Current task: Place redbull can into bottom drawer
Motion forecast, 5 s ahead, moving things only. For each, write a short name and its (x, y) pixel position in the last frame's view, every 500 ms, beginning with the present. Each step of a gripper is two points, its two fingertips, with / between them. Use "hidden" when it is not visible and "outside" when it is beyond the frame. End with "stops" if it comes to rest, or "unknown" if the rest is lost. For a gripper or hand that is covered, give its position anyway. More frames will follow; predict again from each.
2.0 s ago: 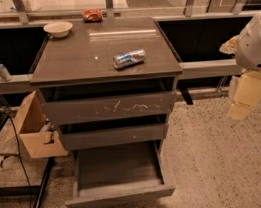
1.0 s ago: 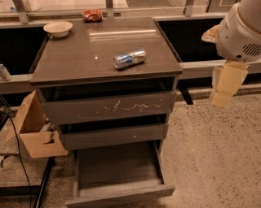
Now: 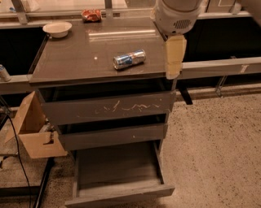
gripper with yellow fingers: (172, 78)/(152, 17) (164, 69)/(143, 12) (158, 63)/(136, 8) (150, 60)/(126, 12) (144, 59)/(119, 19) (143, 62)/(119, 24) (142, 64)/(119, 29) (142, 66)/(120, 31) (142, 68)/(120, 33) (141, 69)/(120, 33) (137, 68)/(118, 30)

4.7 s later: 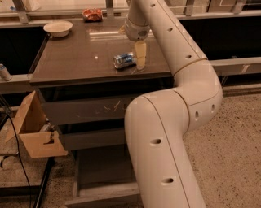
gripper with yellow fingers: (140, 69)/(120, 32) (136, 68)/(117, 29) (133, 68)/(115, 28) (129, 68)/(114, 28) (129, 70)/(113, 31) (132, 72)/(116, 33) (134, 73)/(120, 34) (136, 73)/(123, 38) (134, 69)/(125, 48) (132, 65)/(126, 50) (131, 64)/(126, 50)

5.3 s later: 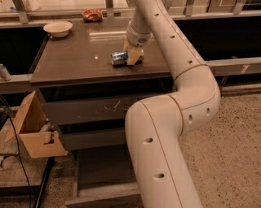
blue and silver Red Bull can: (127, 57) (126, 54) (130, 48) (138, 39) (150, 27) (148, 30) (147, 40) (149, 55) (148, 72) (146, 90) (144, 100)
gripper with yellow fingers: (130, 64)/(126, 50) (130, 61)/(125, 46) (134, 55)/(129, 40) (141, 48)/(137, 31) (150, 40)/(150, 18) (148, 43)/(148, 21) (147, 53)/(146, 30) (149, 68)/(148, 46) (148, 85)/(147, 63) (146, 101)/(145, 81) (145, 111)/(143, 91)

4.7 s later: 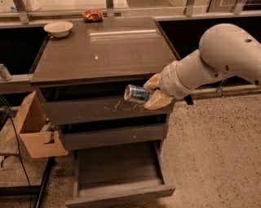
blue and silver Red Bull can: (145, 96) (144, 102) (144, 110) (141, 122) (140, 129) (140, 135) (139, 141) (141, 148) (141, 152) (139, 156) (138, 160)
gripper with yellow fingers: (146, 107)/(144, 87) (145, 113)/(143, 93) (144, 120)/(142, 102) (143, 131)/(140, 114) (143, 137)/(139, 121) (143, 142)/(138, 127) (142, 148)/(137, 134) (143, 155)/(139, 141) (143, 158)/(139, 145) (142, 162)/(137, 150) (141, 166)/(136, 154)

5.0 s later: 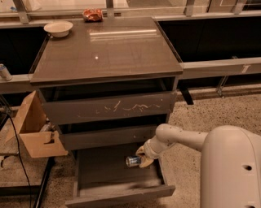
blue and silver Red Bull can: (138, 160) (138, 166) (138, 168) (136, 170) (135, 172) (134, 174) (133, 176) (133, 177) (133, 177) (133, 176) (132, 175)
gripper with yellow fingers: (141, 166)/(136, 154) (140, 172)/(136, 159) (140, 174)/(136, 161) (139, 176)/(135, 163) (137, 177)/(133, 165) (136, 179)/(132, 167) (136, 181)/(131, 169) (136, 182)/(131, 170) (136, 181)/(131, 170) (136, 181)/(130, 170) (135, 179)/(130, 168)

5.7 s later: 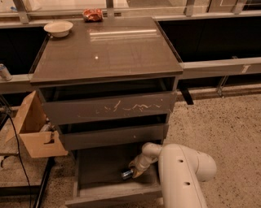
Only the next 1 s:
gripper with yellow fingers: (134, 177)/(129, 167) (136, 179)/(128, 164) (141, 185)/(128, 157)

